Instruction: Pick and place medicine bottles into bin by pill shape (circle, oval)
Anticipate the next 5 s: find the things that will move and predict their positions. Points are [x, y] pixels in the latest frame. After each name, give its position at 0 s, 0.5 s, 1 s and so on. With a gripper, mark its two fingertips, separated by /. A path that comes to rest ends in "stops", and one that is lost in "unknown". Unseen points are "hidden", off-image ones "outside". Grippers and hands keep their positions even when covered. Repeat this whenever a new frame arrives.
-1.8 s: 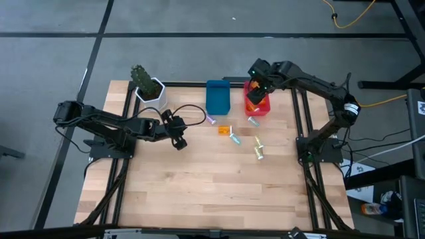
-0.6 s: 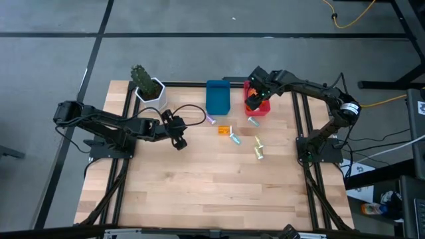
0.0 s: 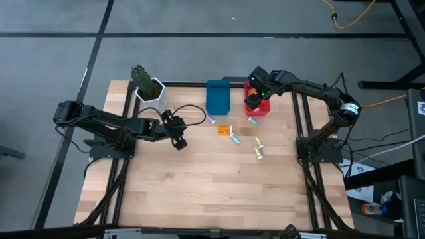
orange pill bottle: [225, 130] [225, 130] [225, 130] [225, 130] [225, 130] [225, 130] [226, 132] [228, 129] [231, 123] [238, 102] [248, 92]
robot's right gripper: [255, 100]/[261, 95] [256, 99]/[262, 93] [257, 105]/[265, 98] [241, 114]/[247, 108] [225, 132]/[226, 122] [222, 135]/[223, 125] [225, 137]/[226, 127] [227, 139]/[228, 129] [233, 136]/[233, 129] [238, 107]/[241, 99] [249, 92]/[254, 87]

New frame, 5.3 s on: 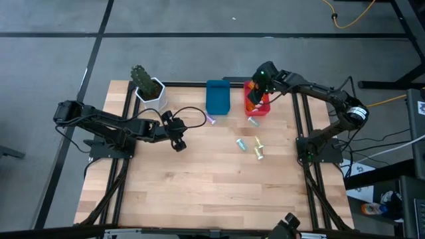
small yellow bottle: [259, 153] [259, 153] [259, 153] [259, 153] [259, 153] [259, 153] [259, 153] [258, 151] [258, 151] [248, 135] [237, 120]
robot's left gripper: [186, 127]/[187, 128] [186, 127]/[187, 128] [186, 127]/[187, 128] [186, 127]/[187, 128] [186, 127]/[187, 129] [186, 127]/[187, 129] [186, 127]/[187, 129] [194, 126]/[195, 127] [202, 128]/[202, 129] stops
robot's right gripper: [253, 91]/[258, 86] [256, 91]/[264, 85] [254, 102]/[261, 96] [259, 119]/[266, 111] [269, 136]/[275, 127] [270, 154]/[276, 147] [257, 155]/[263, 148] [255, 155]/[262, 149] [257, 154]/[262, 149] [259, 153]/[261, 150] [239, 131]/[241, 127]

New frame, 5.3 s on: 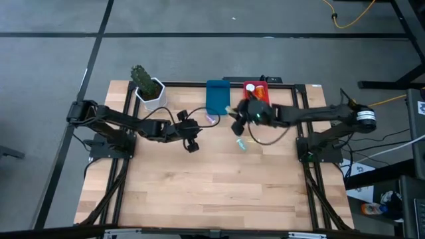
small yellow bottle: [231, 111] [225, 105] [219, 98] [214, 103] stops
robot's left gripper: [202, 128]/[202, 129] [202, 129]/[202, 130] [202, 129]/[202, 130] [202, 129]/[202, 130] [202, 129]/[202, 130] [203, 129]/[203, 130] [210, 124]/[210, 126] [233, 132]/[233, 134] [239, 133]/[239, 134] [215, 118]/[216, 123] [189, 118]/[191, 124]
robot's right gripper: [230, 114]/[232, 111] [219, 104]/[221, 101] [216, 99]/[219, 97] [217, 99]/[220, 94] [232, 106]/[236, 101] [265, 127]/[270, 121] [263, 137]/[267, 132] stops

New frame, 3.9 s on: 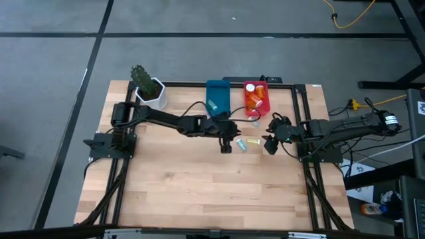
small purple bottle: hidden hidden hidden [211, 119] hidden hidden hidden hidden hidden [212, 125] [224, 114]
robot's left gripper: [240, 132]/[240, 133] [221, 120]/[222, 125] [191, 118]/[193, 124] [199, 121]/[199, 127] [210, 117]/[210, 124] [212, 124]/[210, 130] [211, 118]/[209, 124] [210, 117]/[209, 123] [210, 121]/[209, 127] [208, 129]/[208, 134] [223, 121]/[223, 124]

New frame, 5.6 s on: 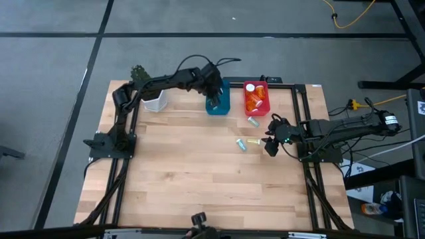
small purple bottle: [218, 91] [220, 96] [218, 101] stops
robot's left gripper: [217, 93]/[218, 96] [218, 95]/[220, 100] [214, 98]/[216, 104] [190, 110]/[192, 116] [180, 107]/[182, 113] [168, 112]/[169, 119] [163, 117]/[164, 123] [167, 110]/[169, 116] [174, 115]/[176, 121] [175, 119]/[177, 125] [175, 121]/[177, 127]
robot's right gripper: [262, 140]/[266, 134] [262, 140]/[266, 134] [262, 140]/[265, 134] [257, 147]/[259, 140] [255, 148]/[256, 141] [255, 147]/[257, 140] [253, 146]/[256, 140] stops

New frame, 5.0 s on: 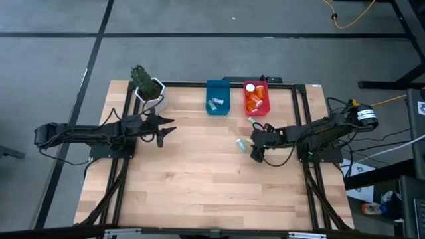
small yellow bottle: [252, 142] [242, 134] [234, 123] [229, 106] [225, 106] [220, 105] stops
robot's left gripper: [175, 121]/[177, 127] [174, 123]/[176, 129] [174, 123]/[176, 129] [174, 123]/[176, 129] [175, 128]/[176, 134] [175, 128]/[176, 135] [176, 133]/[176, 139] stops
robot's right gripper: [251, 146]/[254, 140] [252, 145]/[253, 141] [232, 124]/[234, 120] [228, 110]/[230, 107] [217, 104]/[220, 101] [217, 103]/[221, 97] [226, 106]/[231, 99] [239, 137]/[242, 130] [242, 144]/[247, 137] [241, 146]/[245, 140] [241, 148]/[246, 142]

